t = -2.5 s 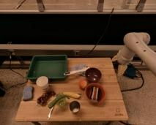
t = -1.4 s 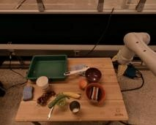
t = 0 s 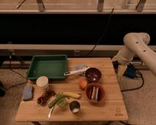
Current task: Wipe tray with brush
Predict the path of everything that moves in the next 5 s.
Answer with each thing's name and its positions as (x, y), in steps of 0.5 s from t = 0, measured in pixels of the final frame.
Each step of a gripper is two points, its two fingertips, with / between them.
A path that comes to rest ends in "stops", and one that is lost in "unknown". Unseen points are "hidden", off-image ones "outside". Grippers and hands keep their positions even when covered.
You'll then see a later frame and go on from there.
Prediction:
white dish brush: (78, 71) (78, 71) (78, 71) (78, 71) (78, 71) (78, 71) (78, 71) (78, 70) (78, 68) (74, 68) (64, 71)
robot's right gripper: (118, 76)/(111, 63) (114, 78)/(107, 65) (98, 78)/(90, 67) (83, 77)/(75, 67) (80, 79)/(72, 70) (79, 77)/(72, 68) (80, 76)/(74, 69) (79, 73)/(77, 72) (80, 71)/(79, 71) (76, 68)/(75, 67) (66, 71)/(65, 71)

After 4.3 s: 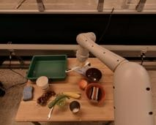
white dish brush: (78, 67) (68, 70) (59, 73) (54, 76) (56, 75) (56, 67) (52, 65) (52, 66) (50, 66) (47, 68) (46, 70)
robot's right gripper: (78, 69)/(78, 68) (70, 70)/(69, 69) (59, 74)/(58, 74) (54, 77)/(54, 77) (56, 76)/(55, 76) (56, 67)/(55, 66) (51, 66)/(50, 65) (51, 68)/(50, 67) (49, 67)/(48, 66) (47, 67)/(46, 67) (45, 72)/(44, 72)

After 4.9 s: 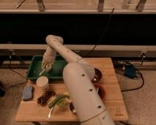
white dish brush: (45, 70) (50, 69) (55, 68) (51, 68) (46, 69) (51, 70) (58, 69) (56, 64) (47, 63) (47, 68) (50, 70)
robot's right gripper: (45, 72)/(44, 71) (47, 74)/(46, 73) (55, 69)/(54, 68) (50, 69)/(50, 68) (43, 70)/(43, 69) (48, 72)/(48, 72) (57, 69)/(57, 69) (54, 65)/(54, 65) (43, 65)/(42, 64) (40, 70)/(39, 70) (48, 72)/(47, 72)

